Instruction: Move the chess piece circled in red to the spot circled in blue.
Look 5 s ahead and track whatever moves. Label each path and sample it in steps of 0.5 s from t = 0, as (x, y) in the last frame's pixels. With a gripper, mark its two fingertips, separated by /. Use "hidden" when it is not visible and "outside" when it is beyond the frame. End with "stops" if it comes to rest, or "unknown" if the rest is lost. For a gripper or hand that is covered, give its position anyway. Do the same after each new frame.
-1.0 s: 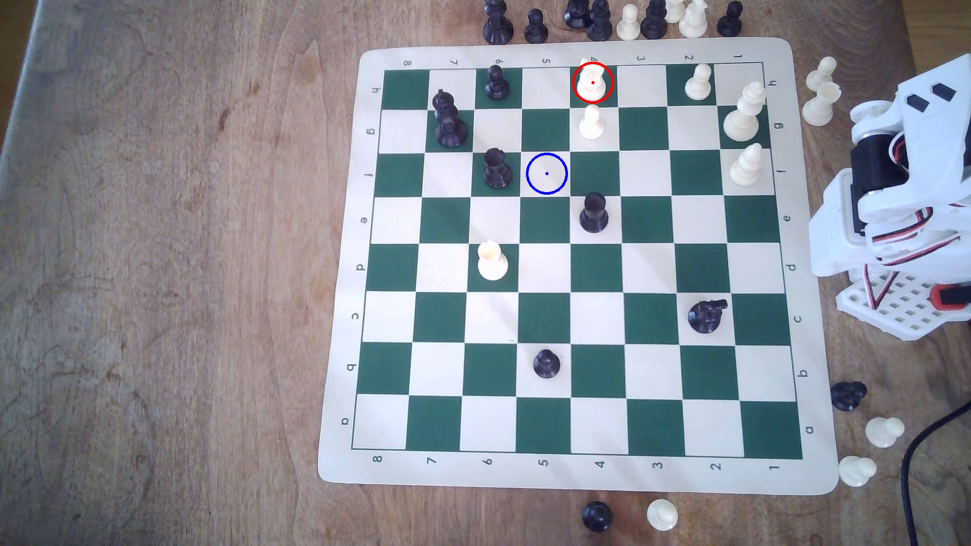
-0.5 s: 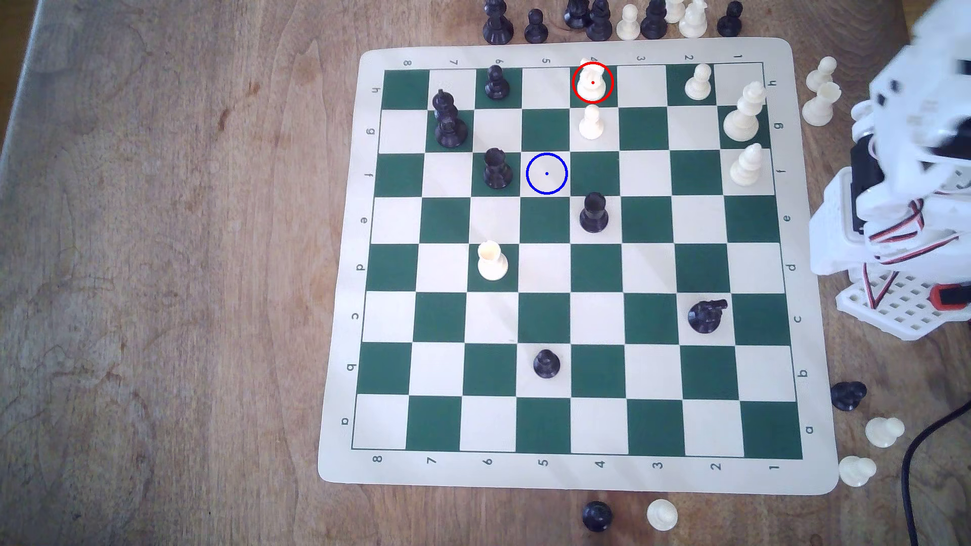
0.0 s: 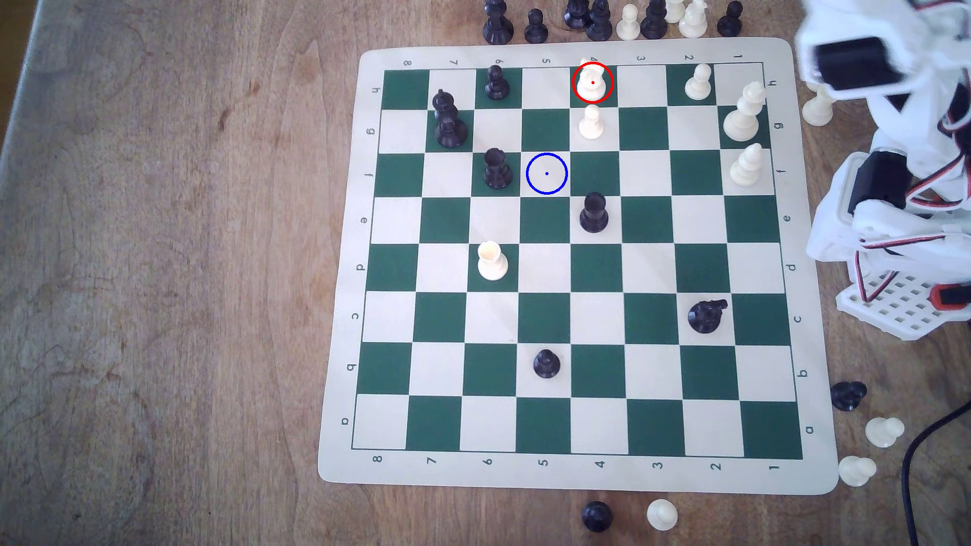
white knight chess piece: (592, 80) (592, 80) (592, 80) (592, 80) (592, 80) (592, 80) (592, 80) (592, 80) (567, 82) (543, 132) (547, 166)
gripper: outside outside (603, 29)/(604, 27) (591, 54)/(598, 36) (591, 66)/(597, 49) (583, 75)/(589, 60) (578, 85)/(582, 74) (582, 86)/(584, 82) (552, 61)/(553, 56) (530, 156)/(530, 151) (540, 178)/(541, 173)

